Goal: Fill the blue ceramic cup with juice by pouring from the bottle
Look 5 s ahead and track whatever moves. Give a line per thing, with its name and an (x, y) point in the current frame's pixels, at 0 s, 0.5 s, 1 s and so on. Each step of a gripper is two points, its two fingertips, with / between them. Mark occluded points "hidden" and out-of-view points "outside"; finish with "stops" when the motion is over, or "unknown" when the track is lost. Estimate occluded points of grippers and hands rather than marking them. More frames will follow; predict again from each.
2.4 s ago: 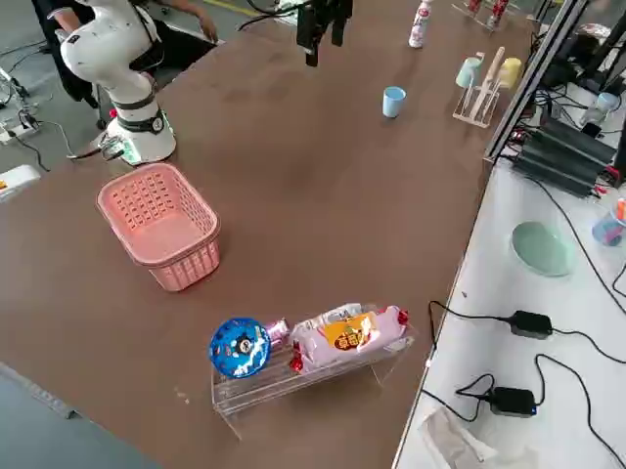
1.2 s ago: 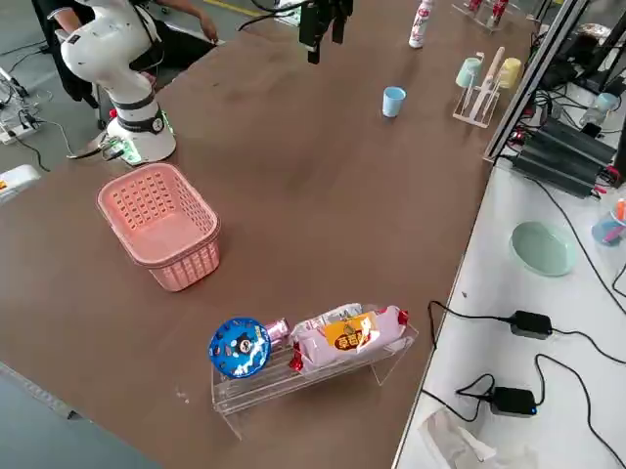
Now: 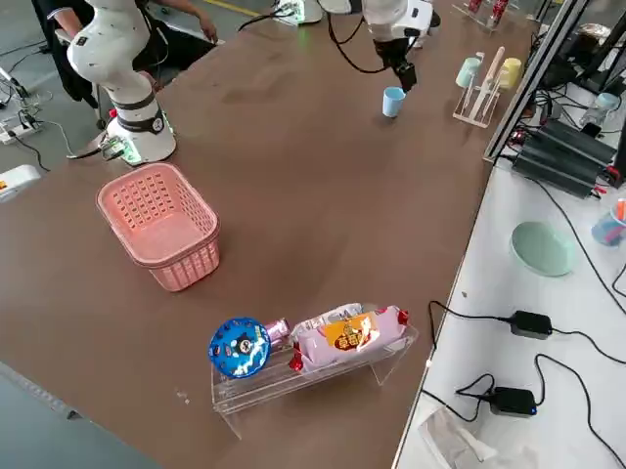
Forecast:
left gripper: (407, 91)/(413, 81) (403, 104)/(409, 86) (399, 117)/(405, 91) (397, 128)/(402, 95) (399, 126)/(403, 94) stops
right gripper: outside outside outside (422, 7)/(440, 13) (419, 10)/(438, 17) (416, 13)/(436, 22) (414, 16)/(434, 26) (413, 17)/(433, 26) (412, 19)/(431, 27) (415, 18)/(434, 26) (423, 15)/(441, 22)

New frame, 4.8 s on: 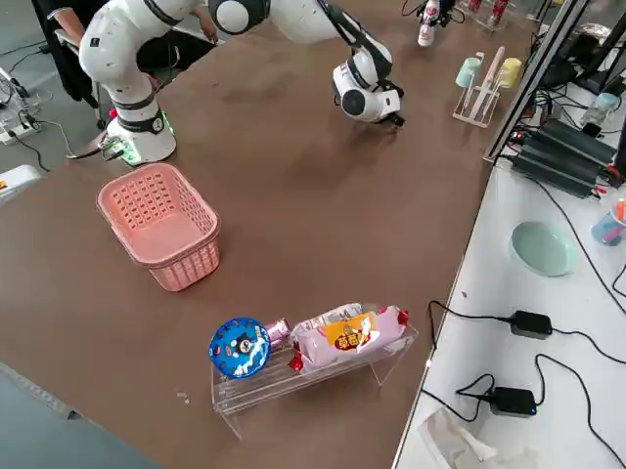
white and pink juice bottle: (429, 20) (434, 18) (438, 24) (441, 30) (441, 36) (438, 42) (434, 48) (425, 53) (419, 57) (416, 62) (413, 66)
right gripper: (421, 17)/(438, 23) (425, 14)/(444, 20) (429, 20)/(447, 27) (432, 26)/(451, 34) (432, 32)/(451, 40) (428, 38)/(448, 46) (424, 44)/(444, 52) (416, 50)/(436, 57) (409, 56)/(430, 61) (406, 61)/(427, 65) (402, 65)/(424, 69)

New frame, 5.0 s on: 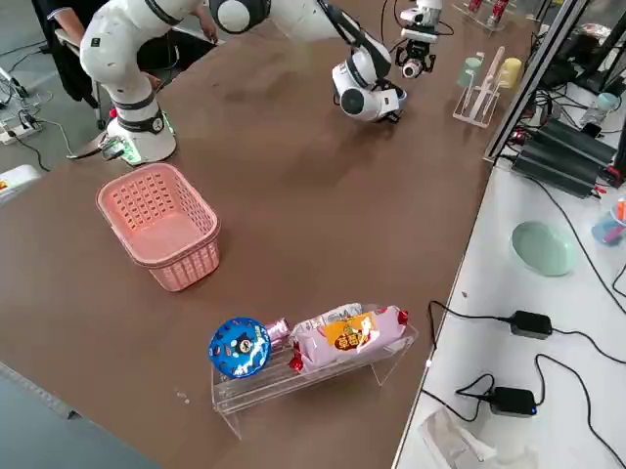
white and pink juice bottle: (413, 66) (413, 66) (412, 66) (410, 68) (410, 68) (410, 68) (409, 69) (409, 69) (408, 70) (412, 66) (423, 53)
right gripper: (402, 65)/(424, 69) (403, 65)/(424, 68) (402, 65)/(424, 68) (400, 65)/(422, 68) (399, 65)/(422, 68) (399, 65)/(421, 67) (399, 65)/(421, 68) (398, 65)/(421, 68) (398, 67)/(420, 70) (401, 63)/(424, 67) (412, 51)/(434, 54)

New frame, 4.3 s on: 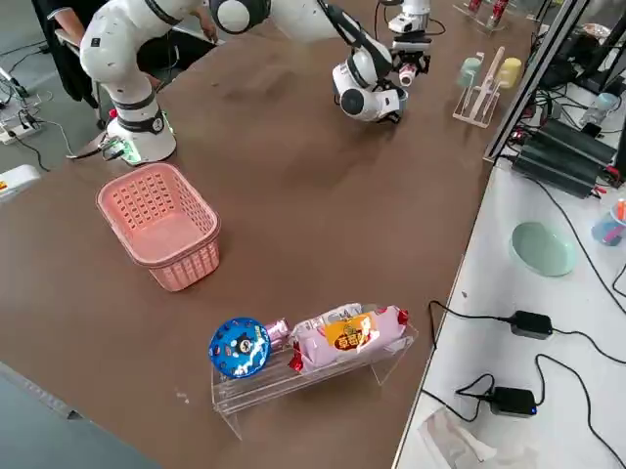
white and pink juice bottle: (408, 71) (419, 58) (430, 45) (437, 33) (437, 22) (438, 11) (432, 14) (425, 17) (419, 20) stops
left gripper: (399, 119)/(402, 99) (401, 120)/(403, 98) (402, 121)/(404, 96) (403, 122)/(404, 96) (404, 123)/(405, 96) (404, 123)/(405, 96) (404, 125)/(405, 96) (405, 126)/(406, 96) (405, 128)/(406, 97) (415, 128)/(413, 93) (413, 134)/(416, 110)
right gripper: (397, 68)/(420, 71) (408, 56)/(430, 59) (419, 43)/(441, 47) (426, 31)/(447, 35) (428, 19)/(448, 24) (430, 8)/(449, 13) (424, 10)/(442, 16) (417, 13)/(435, 19) (410, 16)/(428, 22) stops

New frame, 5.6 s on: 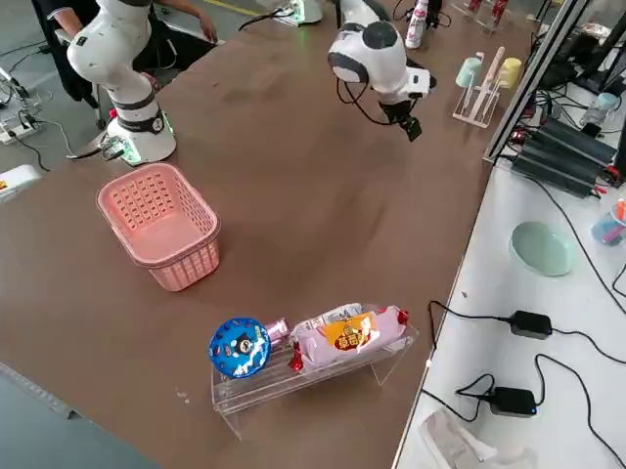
left gripper: (412, 141)/(420, 131) (413, 125)/(419, 112) (414, 108)/(418, 94) (389, 106)/(398, 89) (364, 103)/(379, 83) (338, 101)/(359, 78) (327, 89)/(348, 67) (315, 78)/(337, 56) (312, 73)/(335, 51) stops

